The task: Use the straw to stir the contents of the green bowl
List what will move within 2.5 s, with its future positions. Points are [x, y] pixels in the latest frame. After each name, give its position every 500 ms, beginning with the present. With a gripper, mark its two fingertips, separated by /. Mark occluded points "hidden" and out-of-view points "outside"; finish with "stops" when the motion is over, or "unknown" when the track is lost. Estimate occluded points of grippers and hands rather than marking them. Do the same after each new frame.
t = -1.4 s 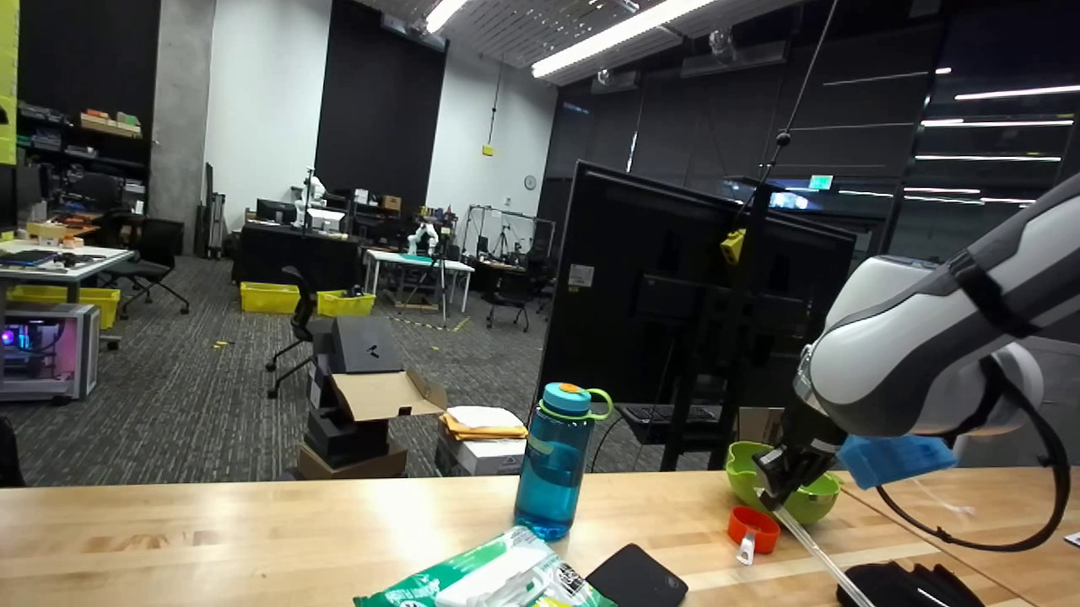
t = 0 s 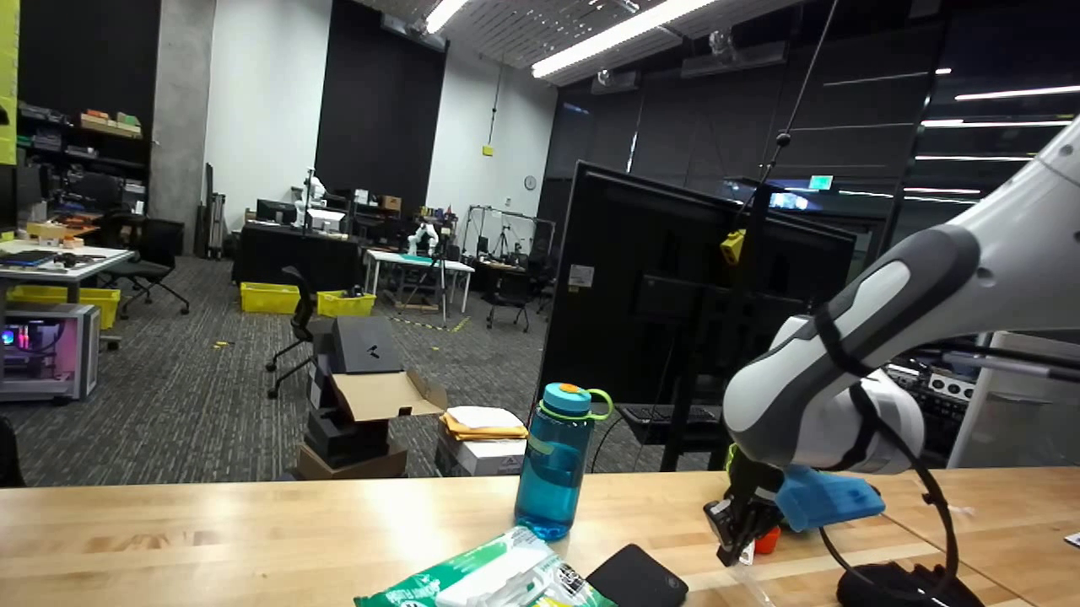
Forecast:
clear plastic straw: [759, 594] [749, 591] [739, 588] stops
gripper: [727, 561]/[724, 562] [708, 558]/[696, 562] [696, 532]/[663, 543] [709, 508]/[666, 520] [736, 523]/[687, 532] [766, 545]/[713, 558]

